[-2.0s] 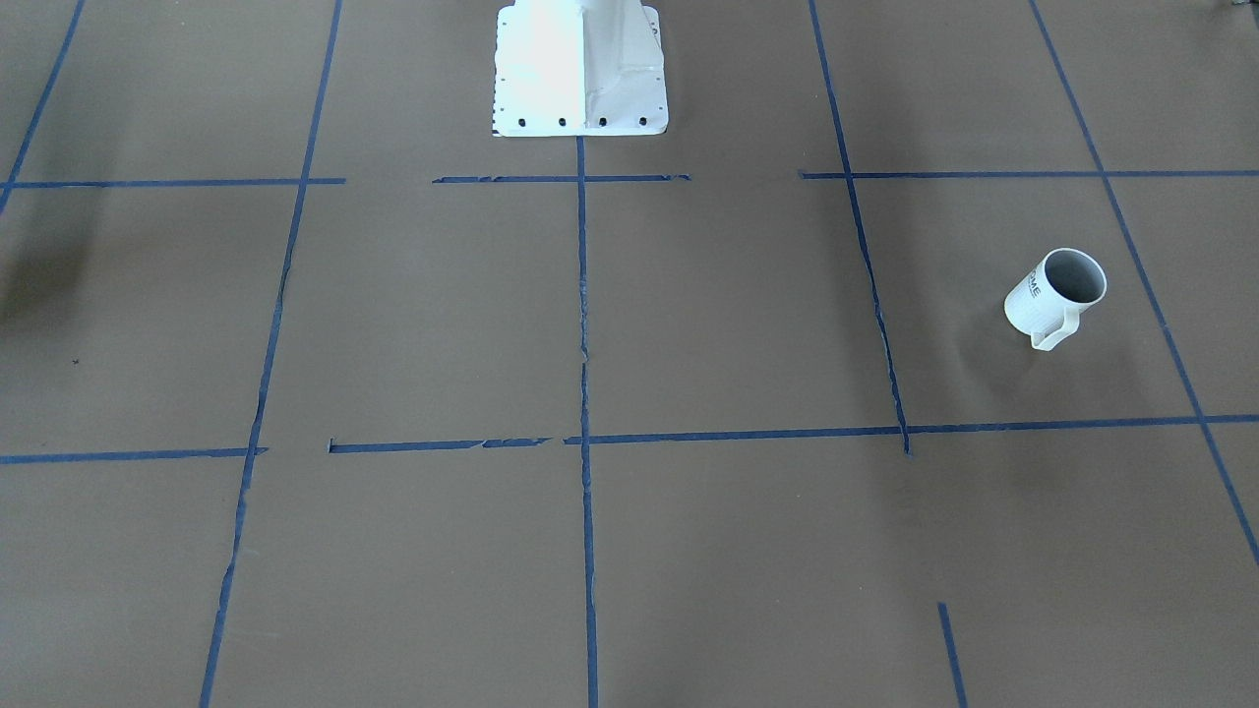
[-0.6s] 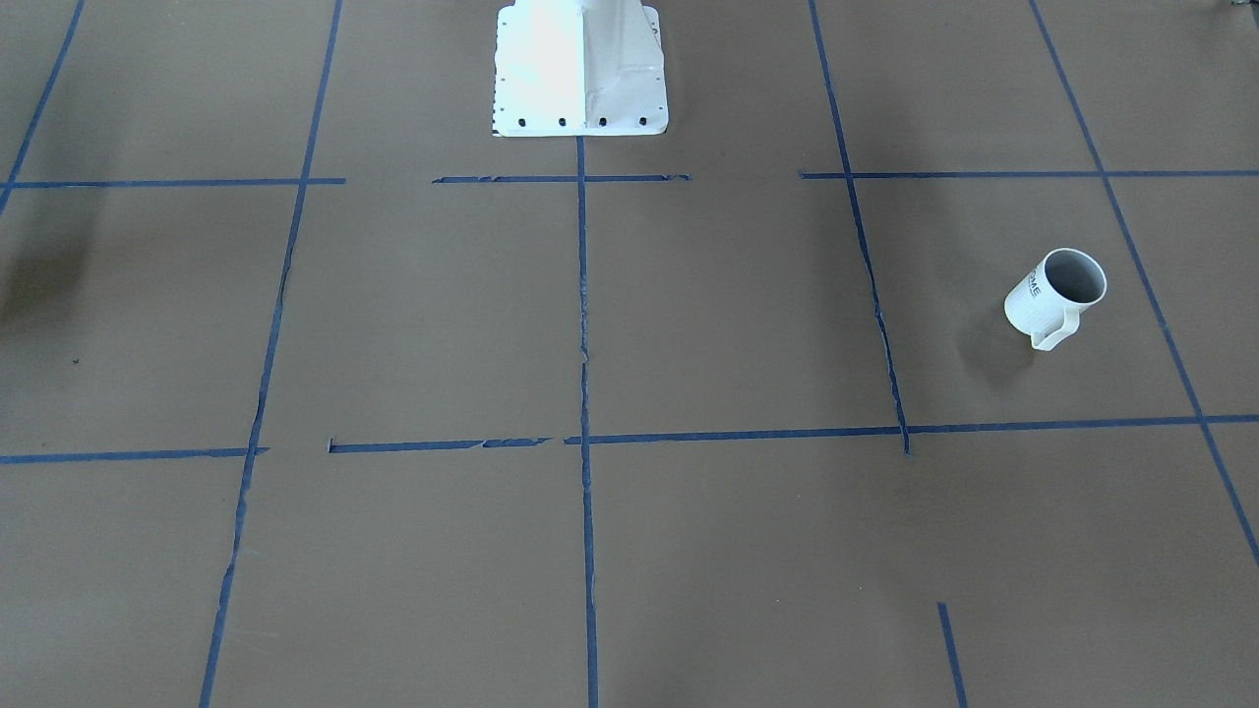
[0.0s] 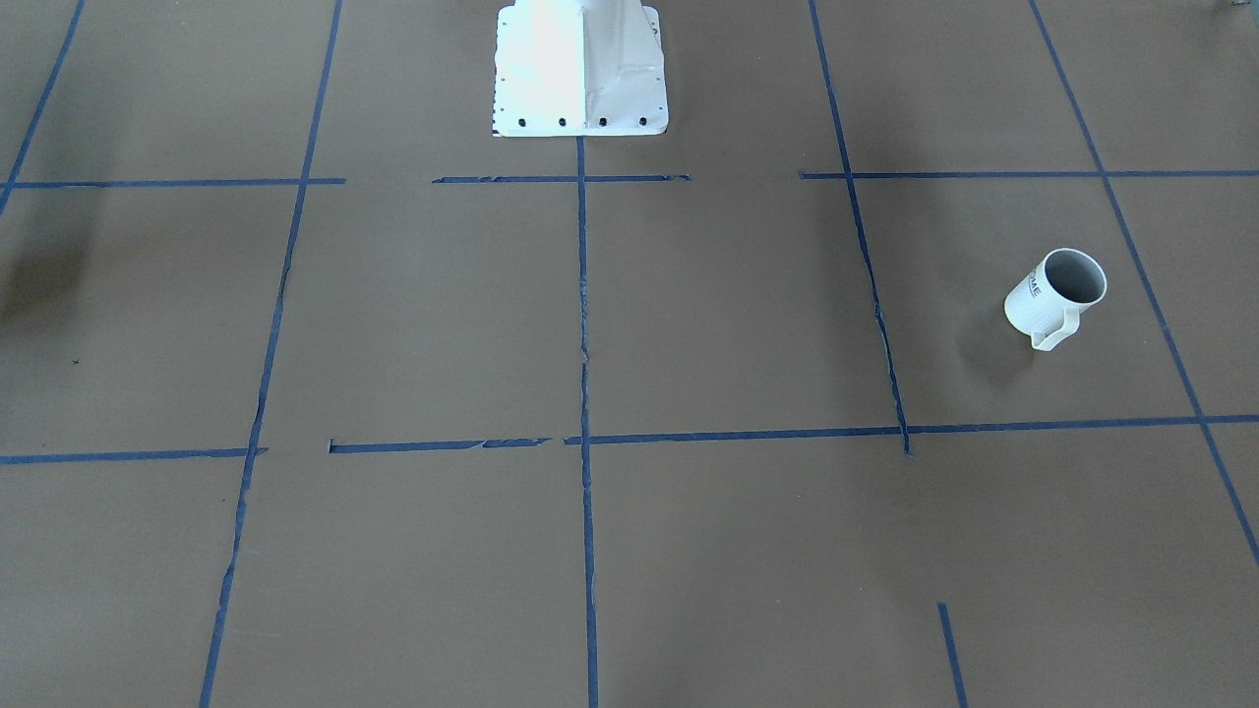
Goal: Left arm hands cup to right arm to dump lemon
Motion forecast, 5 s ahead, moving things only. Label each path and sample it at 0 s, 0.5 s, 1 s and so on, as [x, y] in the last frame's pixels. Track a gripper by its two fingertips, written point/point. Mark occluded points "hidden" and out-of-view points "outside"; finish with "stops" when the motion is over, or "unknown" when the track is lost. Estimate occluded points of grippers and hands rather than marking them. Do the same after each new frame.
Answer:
white mug: [1054, 297] [1054, 297] [1054, 297] [1054, 297] [1058, 298] [1068, 303] [1040, 293] [1010, 283] [909, 281] [807, 279] [705, 278]
robot's left gripper: outside/[1252, 224] [1223, 253]/[1155, 245] [1150, 273]/[1094, 269] [1130, 291]/[1076, 287] [1108, 294]/[1079, 292] [1107, 296]/[1104, 296] [1118, 285]/[1115, 285] [1036, 266]/[1033, 267] [874, 252]/[871, 253] [784, 247]/[782, 248] [742, 257]/[739, 258]
robot's right gripper: outside outside outside outside outside outside outside [33, 257]/outside [279, 262]/[216, 337] [527, 221]/[477, 285] [615, 186]/[568, 241]

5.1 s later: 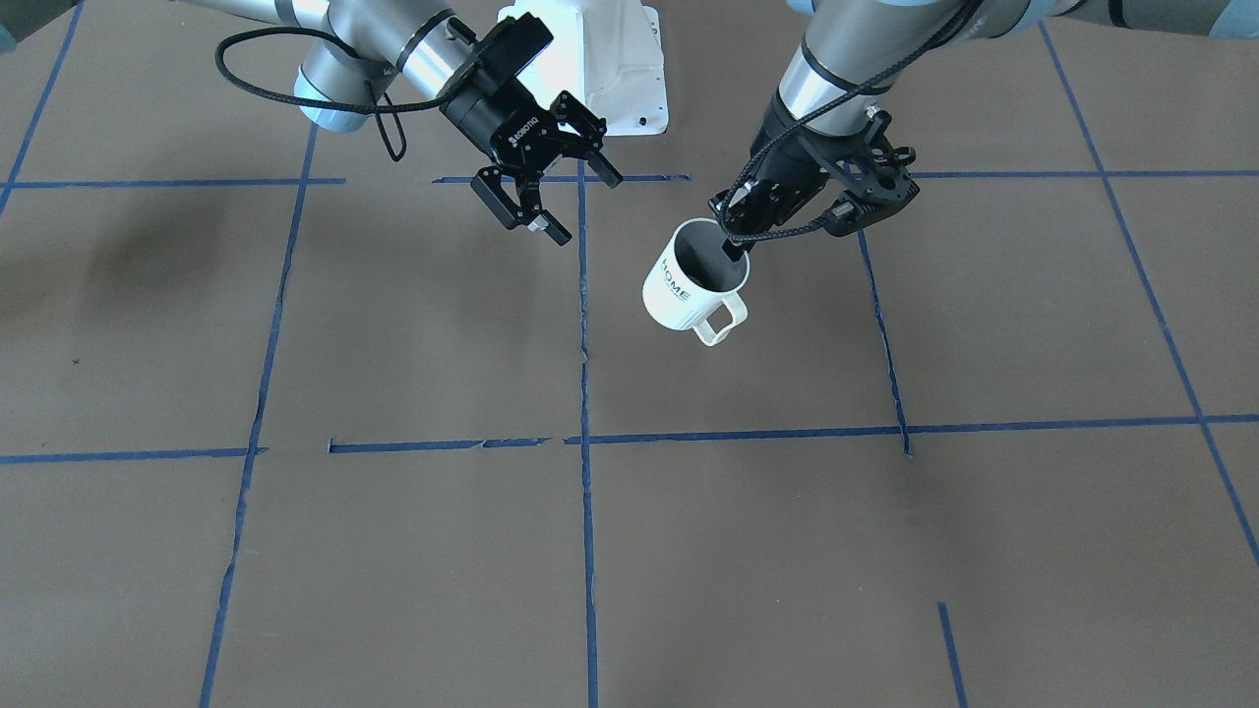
white mug: [694, 277] [650, 253] [619, 234] [617, 228] [614, 222] [608, 209] [604, 199] [600, 191] [597, 182] [550, 216] [434, 284]
robot's left gripper: [738, 257]/[735, 258] [689, 235]/[686, 237] [653, 212]/[650, 213] [650, 207]/[647, 208] [655, 206]/[652, 207] [646, 193]/[644, 194] [638, 175]/[636, 176] [645, 142]/[621, 144] [722, 124]/[651, 121] [827, 183]/[753, 181] [899, 209]/[823, 209]
robot's right gripper: [617, 186]/[570, 240] [621, 188]/[568, 235] [619, 189]/[566, 236] [619, 190]/[565, 237] [618, 191]/[564, 237] [618, 192]/[564, 238] [618, 192]/[564, 238] [623, 192]/[574, 235] [622, 194]/[573, 236] [591, 223]/[534, 264] [475, 317]/[399, 352]

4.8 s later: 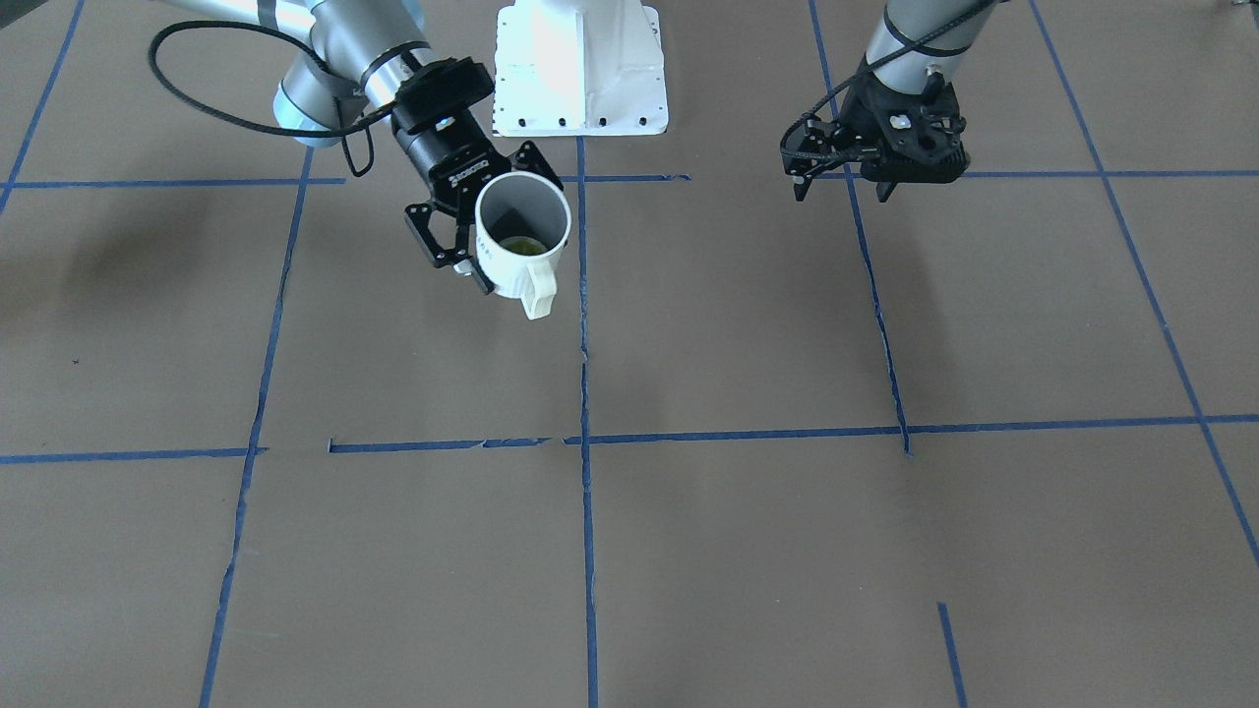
white mug: [521, 238] [330, 338] [201, 317] [80, 280] [2, 256] hidden hidden hidden hidden hidden hidden
yellow-green lemon: [521, 252] [339, 351] hidden hidden hidden hidden hidden hidden hidden hidden hidden
robot's left gripper: [878, 201]/[803, 200] [905, 213]/[828, 214] [896, 221]/[821, 226] [891, 225]/[817, 231] [887, 228]/[813, 233] [883, 230]/[809, 235] stops
robot's right gripper: [538, 270]/[470, 310] [397, 356]/[315, 389] [211, 355]/[120, 382] [72, 278]/outside outside outside outside outside outside outside outside

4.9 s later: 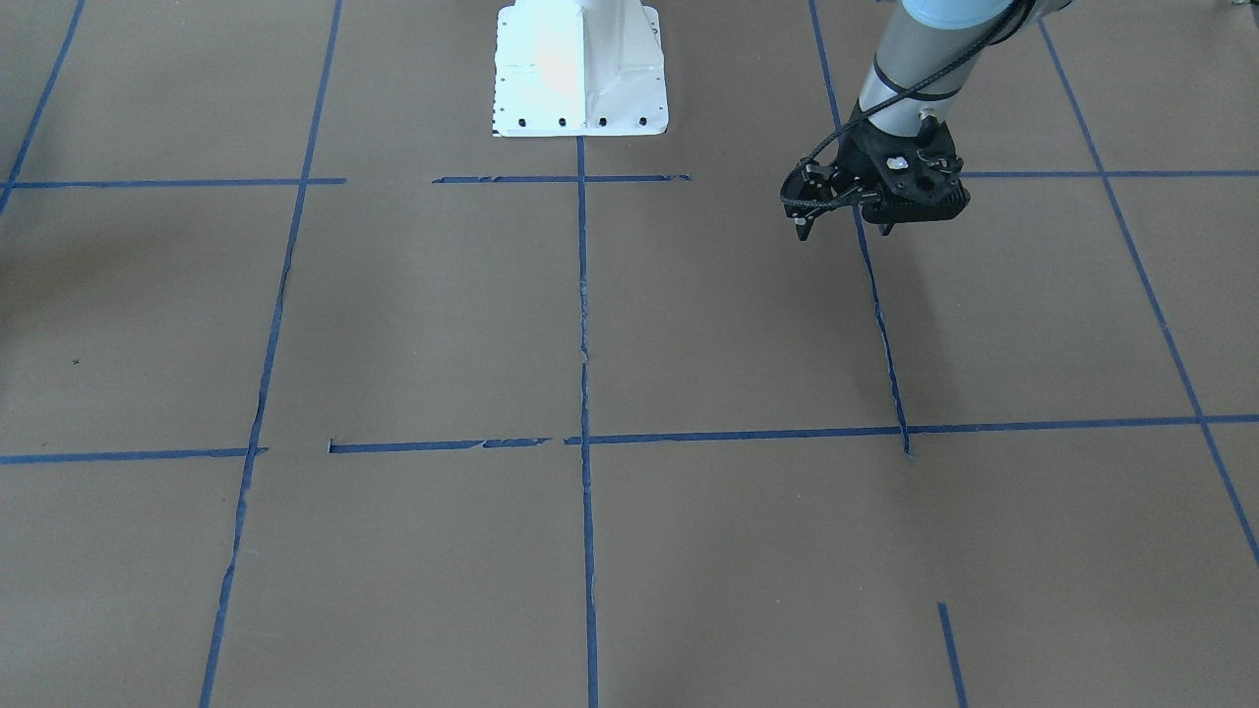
white mug: hidden hidden hidden hidden hidden hidden hidden hidden hidden [76, 327] [317, 324]
robot's left gripper: [876, 233]/[802, 237] [873, 235]/[798, 238] [871, 235]/[796, 238] [871, 236]/[796, 240] [870, 237]/[795, 241] [870, 239]/[796, 243] [871, 240]/[796, 244] [867, 243]/[793, 244] [853, 246]/[777, 240] [840, 241]/[767, 239] [801, 236]/[751, 240]
robot's right gripper: outside outside outside outside outside outside outside outside outside [122, 352]/[24, 390] [424, 350]/[341, 374]

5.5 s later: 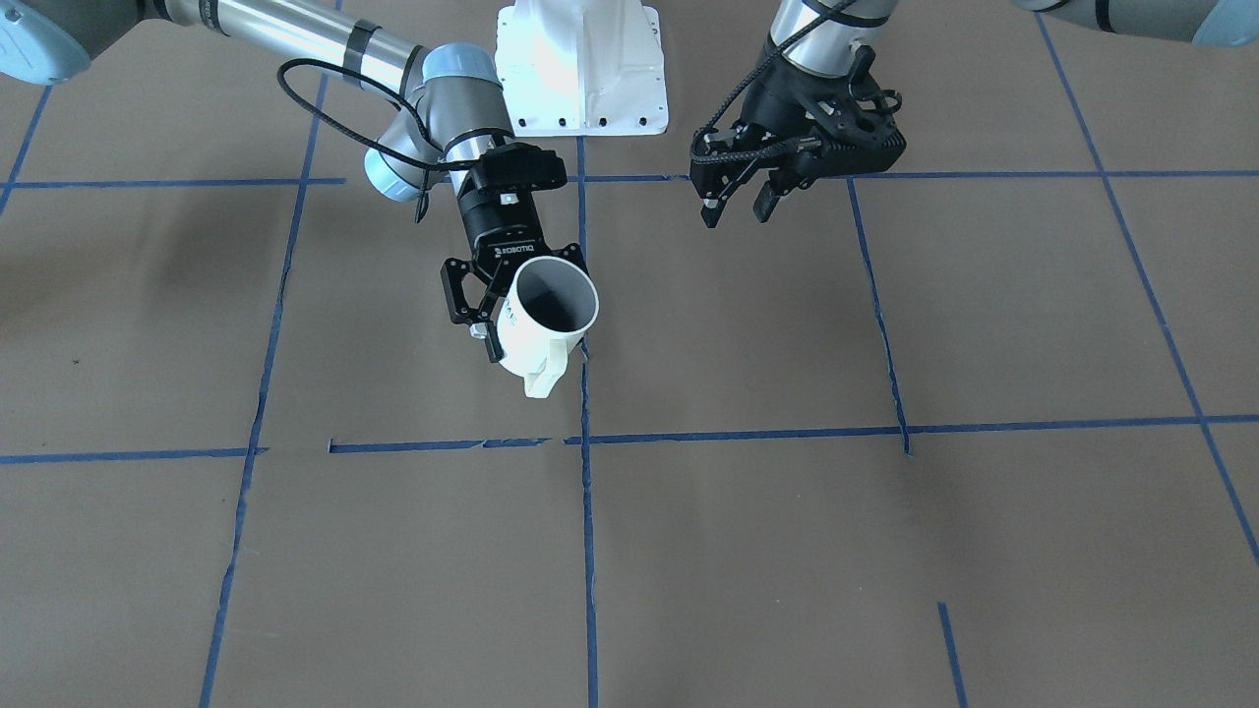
white mug: [545, 321] [575, 296] [606, 272] [622, 258] [623, 257] [622, 265] [626, 280] [645, 304] [779, 320] [915, 335] [1035, 343]
robot's left gripper: [760, 223]/[712, 228] [730, 213]/[682, 217] [709, 235]/[661, 241] [697, 238]/[650, 244] [688, 238]/[650, 243] [656, 246]/[654, 246] [662, 261]/[659, 261] [692, 298]/[689, 298] [786, 364]/[783, 364] [965, 384]/[962, 384] [1087, 324]/[1084, 324]
robot's right gripper: [571, 347]/[499, 362] [629, 303]/[564, 320] [646, 283]/[583, 302] [648, 280]/[585, 299] [650, 276]/[588, 295] [656, 272]/[592, 292] [656, 269]/[587, 291] [654, 271]/[585, 292] [654, 264]/[583, 287] [645, 289]/[570, 310] [589, 399]/[507, 426]

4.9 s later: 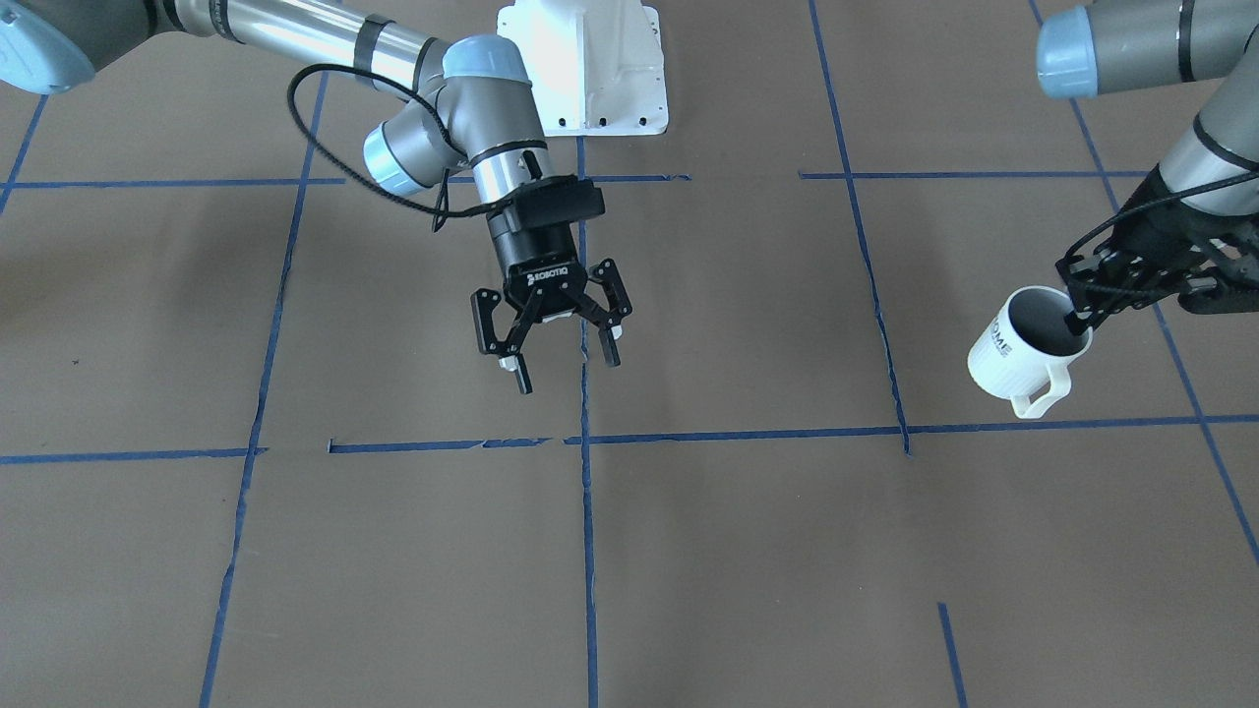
white mug: [1027, 348] [1072, 318] [1068, 314] [1056, 313] [1045, 313] stops
robot's left gripper: [1071, 334]/[1068, 334] [1133, 294]/[1130, 295] [1141, 285]/[1139, 285] [1099, 298]/[1096, 298] [1084, 297]/[1080, 297] [1149, 288]/[1088, 284] outside/[1244, 230] outside outside outside/[1257, 175] outside/[1256, 174]
robot's right gripper: [603, 379]/[523, 405] [488, 458]/[397, 485] [356, 439]/[257, 468] [239, 405]/[139, 440] [200, 397]/[101, 433] [135, 398]/[34, 435] [9, 379]/outside outside outside outside outside

